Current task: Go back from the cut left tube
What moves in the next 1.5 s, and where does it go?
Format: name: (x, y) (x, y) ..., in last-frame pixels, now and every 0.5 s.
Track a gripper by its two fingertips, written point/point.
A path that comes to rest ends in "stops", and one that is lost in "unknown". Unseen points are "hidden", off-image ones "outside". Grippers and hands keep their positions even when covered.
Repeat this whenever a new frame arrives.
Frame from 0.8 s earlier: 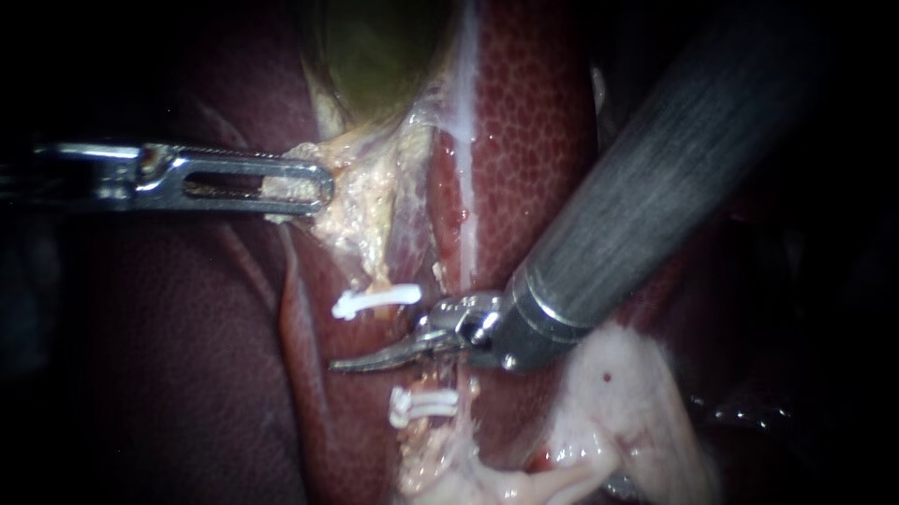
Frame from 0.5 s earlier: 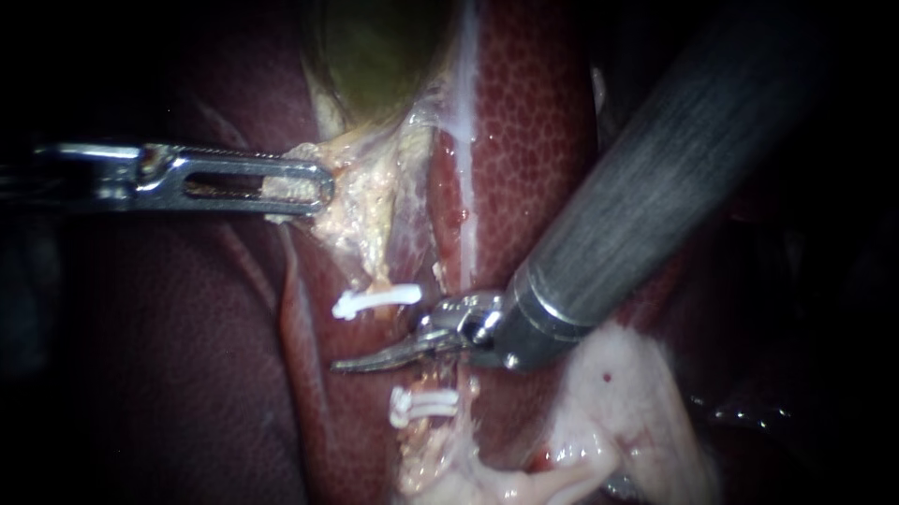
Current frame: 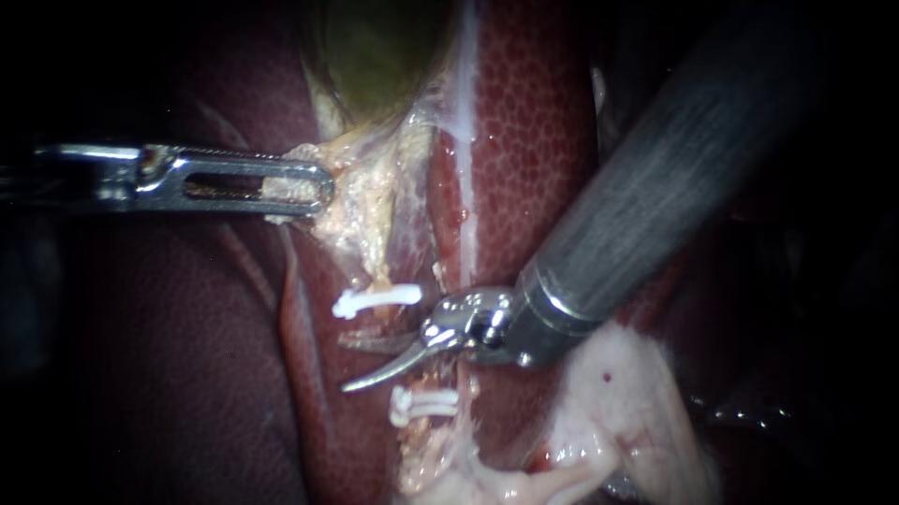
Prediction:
right gripper: (339, 339)/(343, 389) (354, 339)/(365, 394) (462, 286)/(475, 351) (549, 244)/(563, 317)

